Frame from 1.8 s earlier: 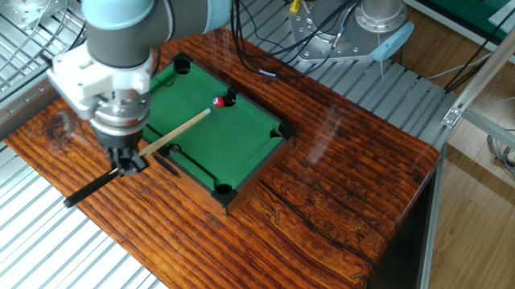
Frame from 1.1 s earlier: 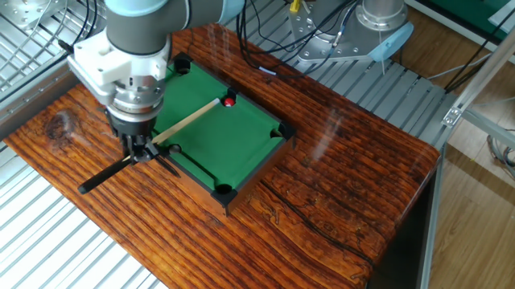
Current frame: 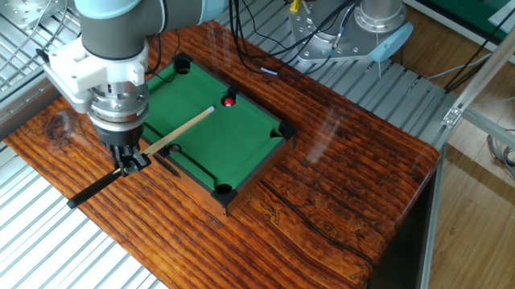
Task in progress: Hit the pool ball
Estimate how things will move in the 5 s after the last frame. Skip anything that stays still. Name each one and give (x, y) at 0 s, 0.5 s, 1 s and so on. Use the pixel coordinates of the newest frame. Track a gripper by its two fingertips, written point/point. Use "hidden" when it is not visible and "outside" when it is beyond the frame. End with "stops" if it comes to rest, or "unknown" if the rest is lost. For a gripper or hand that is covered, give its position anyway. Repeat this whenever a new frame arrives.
wooden cue with black handle: (143, 156) (148, 160) (153, 164) (165, 164) (187, 159) (202, 158) (206, 160) (205, 161) (206, 162) (207, 164) (210, 165)
gripper: (124, 169)/(124, 169) (128, 175)/(127, 175) (132, 182)/(131, 181) (144, 181)/(144, 181) (175, 180)/(174, 180) (201, 177)/(201, 177) (207, 179)/(207, 179) (213, 177)/(212, 177) (214, 178)/(209, 179) (219, 178)/(206, 181) (223, 178)/(203, 183)

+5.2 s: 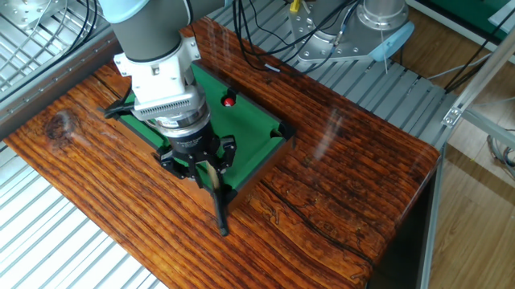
gripper: (223, 178)/(203, 183) (227, 178)/(200, 185) (224, 179)/(196, 185) (222, 180)/(194, 184) (214, 180)/(185, 179) (203, 176)/(182, 172) (162, 159)/(162, 159) (144, 153)/(144, 153) (141, 155)/(140, 155) stops

